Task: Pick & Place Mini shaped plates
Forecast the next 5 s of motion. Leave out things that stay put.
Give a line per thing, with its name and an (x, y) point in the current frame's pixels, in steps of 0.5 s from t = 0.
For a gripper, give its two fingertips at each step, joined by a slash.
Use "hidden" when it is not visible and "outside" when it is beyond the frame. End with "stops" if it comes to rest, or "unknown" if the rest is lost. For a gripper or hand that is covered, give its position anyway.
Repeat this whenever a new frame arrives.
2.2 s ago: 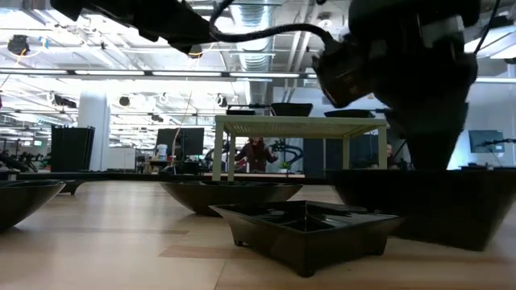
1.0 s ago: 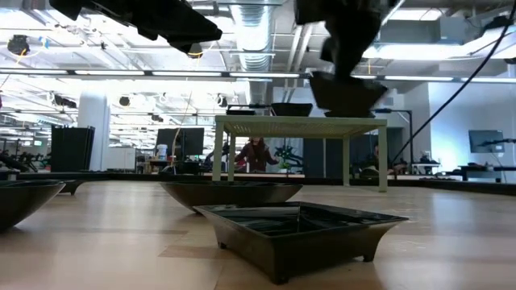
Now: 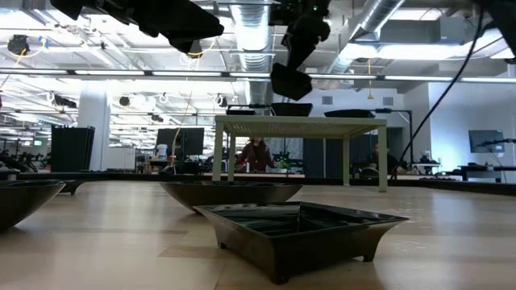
deep black square dish: (291, 82) (295, 85) (294, 93) (293, 102) (292, 110) (292, 110) (292, 110) (292, 110) (292, 110) (292, 110) hidden
black oval plate: (231, 197) (231, 197) (231, 197) (231, 197) (231, 197) (231, 197) (231, 197) (231, 197) (231, 197) (234, 197) (242, 194)
robot's right gripper: (289, 76)/(289, 76) (290, 77)/(290, 77) (288, 83)/(287, 83) (289, 84)/(287, 83) (297, 71)/(296, 72) (306, 40)/(303, 45) (363, 46)/(358, 50) (297, 84)/(295, 91) (278, 152)/(276, 158) (270, 185)/(269, 188) (263, 194)/(263, 195)

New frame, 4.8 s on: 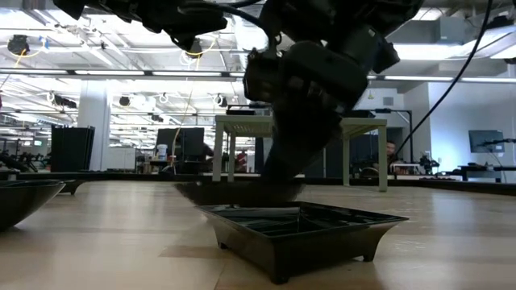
black oval plate: (239, 197) (247, 188) (305, 101) (328, 91) (342, 99) (353, 108) (352, 114) stops
robot's right gripper: (264, 191)/(264, 194) (264, 177)/(264, 177) (314, 94)/(314, 94) (363, 60)/(363, 60) (364, 83)/(364, 83) (361, 100)/(361, 100) (361, 100)/(362, 100) (357, 87)/(358, 90) (391, 92)/(389, 98) outside outside

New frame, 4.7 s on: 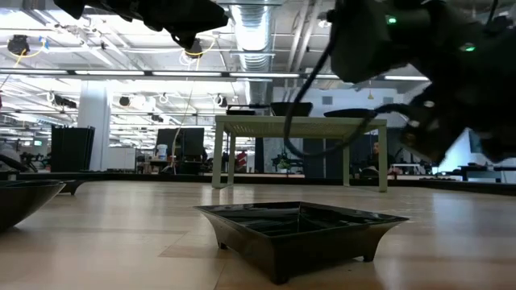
black oval plate: hidden hidden hidden hidden hidden hidden (486, 124) (391, 96) (361, 81) (353, 71) (345, 62)
robot's left gripper: (227, 20)/(223, 15) (227, 19)/(223, 13) (229, 11)/(226, 6) stops
robot's right gripper: outside outside outside outside outside outside (493, 136)/(493, 136) (360, 85)/(360, 85) (356, 75)/(356, 75) (345, 79)/(345, 79) (348, 52)/(348, 52)

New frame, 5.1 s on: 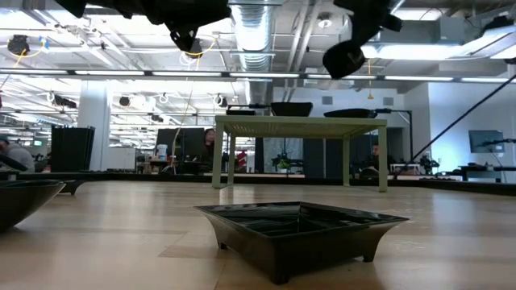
black oval plate: (343, 60) (353, 73) (361, 86) (360, 96) (359, 106) (357, 108) (354, 109) (357, 112) stops
robot's left gripper: (229, 12)/(226, 4) (229, 11)/(226, 3) (231, 4)/outside outside outside outside outside outside outside outside (213, 43)/(208, 30)
robot's right gripper: (350, 51)/(350, 51) (367, 54)/(367, 54) (370, 86)/(370, 86) (367, 90)/(368, 91) (368, 91)/(372, 95) (369, 92)/(374, 96) (347, 96)/(350, 100) (355, 100)/(359, 103) (349, 81)/(353, 85) (358, 30)/(356, 34) (362, 23)/(359, 27)

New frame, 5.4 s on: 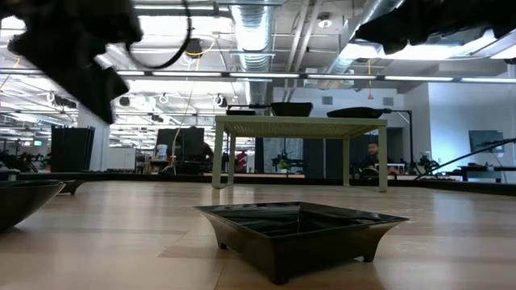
black square footed plate: (58, 186) (58, 186) (59, 186) (62, 186) (108, 157) (182, 109) (229, 87) (236, 102) (239, 112) stops
robot's left gripper: (115, 121)/(100, 110) (50, 179)/(31, 179) (41, 192)/(24, 195) (48, 191)/(39, 193) (102, 147)/(101, 147) (224, 48)/(224, 48) (244, 74)/(244, 74) (244, 102)/(244, 102) (243, 104)/(244, 107) (259, 50)/(259, 51) (252, 67)/(249, 50)
robot's right gripper: (359, 30)/(356, 34) (359, 32)/(356, 35) (359, 31)/(356, 36) (359, 31)/(356, 36) (359, 31)/(356, 36) (358, 31)/(356, 35) (355, 9)/(353, 13) stops

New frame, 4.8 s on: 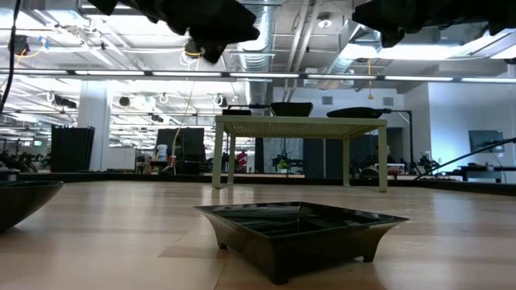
black square footed plate: (300, 237) (300, 237) (300, 237) (300, 237) (294, 234) (287, 231) (280, 227) (279, 222) (278, 217) (277, 213) (296, 202)
robot's left gripper: (259, 35)/(254, 24) (263, 121)/(262, 103) (284, 144)/(285, 116) (261, 168)/(265, 144) (242, 192)/(249, 173) (220, 218)/(227, 200) (234, 216)/(240, 202) (237, 213)/(239, 209) (252, 171)/(253, 170) (259, 166)/(260, 166) (290, 143)/(290, 143)
robot's right gripper: (355, 12)/(353, 16) (355, 12)/(353, 16) (349, 24)/(344, 31) (346, 33)/(338, 41) (364, 59)/(353, 67) (408, 36)/(389, 49) (421, 28)/(400, 42) (421, 29)/(400, 43) stops

